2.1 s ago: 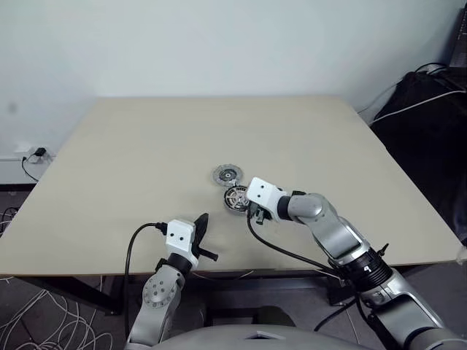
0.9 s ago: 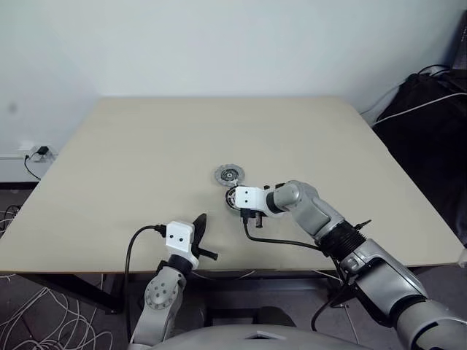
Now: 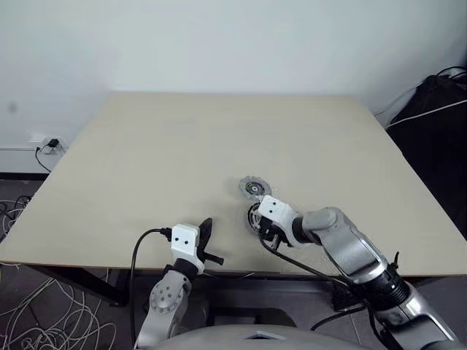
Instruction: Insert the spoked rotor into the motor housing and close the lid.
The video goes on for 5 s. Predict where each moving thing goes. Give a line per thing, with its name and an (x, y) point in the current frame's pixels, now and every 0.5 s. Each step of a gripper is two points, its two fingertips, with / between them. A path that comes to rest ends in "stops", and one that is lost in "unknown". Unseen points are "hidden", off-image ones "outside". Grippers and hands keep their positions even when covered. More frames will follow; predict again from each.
motor housing with spoked rotor: (260, 219) (242, 222) (238, 220) (239, 220) (240, 221) (242, 221) (248, 212) (250, 227) (241, 215) (233, 211) (233, 211)
round gray motor lid: (255, 188) (247, 194) (244, 193) (247, 193) (250, 193) (252, 194) (274, 195) (273, 215) (271, 216) (265, 208) (265, 207)
right gripper: (258, 219)/(263, 214) (236, 222)/(240, 217) (232, 211)/(238, 206) (244, 215)/(248, 208) (251, 220)/(251, 214) (256, 225)/(253, 219) (258, 224)/(254, 217) (258, 232)/(256, 222) (246, 221)/(247, 212) (232, 214)/(235, 206) (273, 204)/(276, 200)

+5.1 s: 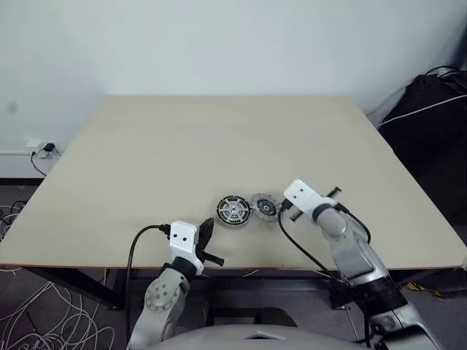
right gripper: (282, 202)/(285, 199) (277, 221)/(279, 218) (275, 214)/(278, 211) (274, 214)/(277, 211) (275, 213)/(278, 210) (276, 213)/(279, 210) (273, 213)/(276, 210) (274, 214)/(277, 211) (274, 212)/(277, 209) (274, 208)/(277, 205) (271, 209)/(274, 206)

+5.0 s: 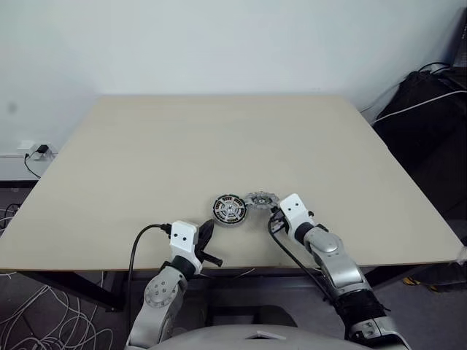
round gray motor lid: (262, 200) (261, 197) (258, 196) (256, 191) (231, 192) (225, 201) (225, 201) (225, 201) (225, 203) (229, 206) (229, 208)
right gripper: (271, 209)/(274, 206) (263, 207)/(266, 204) (258, 204)/(261, 202) (257, 201)/(260, 198) (239, 192)/(240, 190) (239, 179)/(242, 176) (226, 195)/(235, 184) (212, 209)/(229, 190) (215, 209)/(230, 192) (220, 210)/(236, 192) (221, 212)/(235, 194)

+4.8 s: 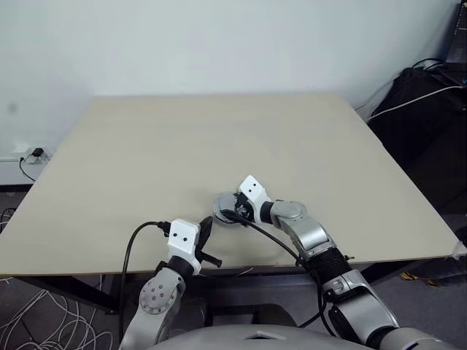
left gripper: (210, 216)/(213, 217) (213, 218)/(216, 219) (214, 218)/(217, 219) (214, 219)/(217, 219) (214, 219)/(217, 219) (215, 219)/(218, 220) (216, 220)/(219, 221) stops

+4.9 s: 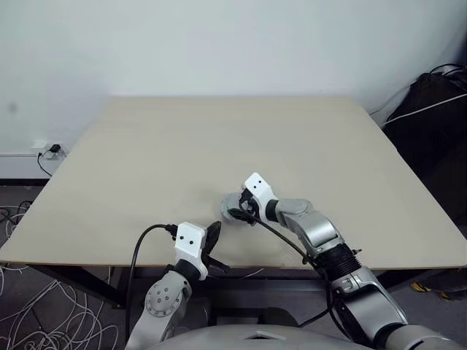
motor housing with spoked rotor: (237, 211) (237, 211) (237, 211) (239, 212) (244, 214) stops
round gray motor lid: (237, 207) (237, 207) (237, 208) (239, 208) (244, 210) stops
right gripper: (228, 211)/(242, 193) (228, 211)/(242, 194) (229, 212)/(243, 195) (231, 213)/(245, 195) (235, 216)/(249, 197) (237, 216)/(252, 198) (238, 216)/(253, 200) (238, 217)/(253, 201) (239, 217)/(254, 200) (238, 216)/(252, 199) (236, 216)/(250, 199)

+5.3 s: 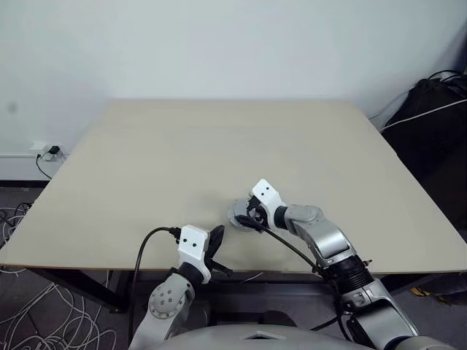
left gripper: (222, 225)/(225, 226) (216, 225)/(219, 226) (198, 219)/(201, 220) (216, 194)/(216, 197) (228, 203)/(227, 206) (232, 207)/(232, 211) (233, 207)/(233, 211) (233, 206)/(233, 210) (232, 206)/(232, 210) (231, 206)/(230, 210) (228, 205)/(228, 209)
right gripper: (235, 217)/(250, 199) (236, 215)/(251, 199) (236, 215)/(250, 198) (233, 215)/(247, 198) (232, 215)/(247, 198) (233, 215)/(249, 199) (237, 216)/(257, 201) (245, 211)/(264, 203) (243, 209)/(246, 208) (240, 210)/(249, 217) (239, 208)/(252, 225)

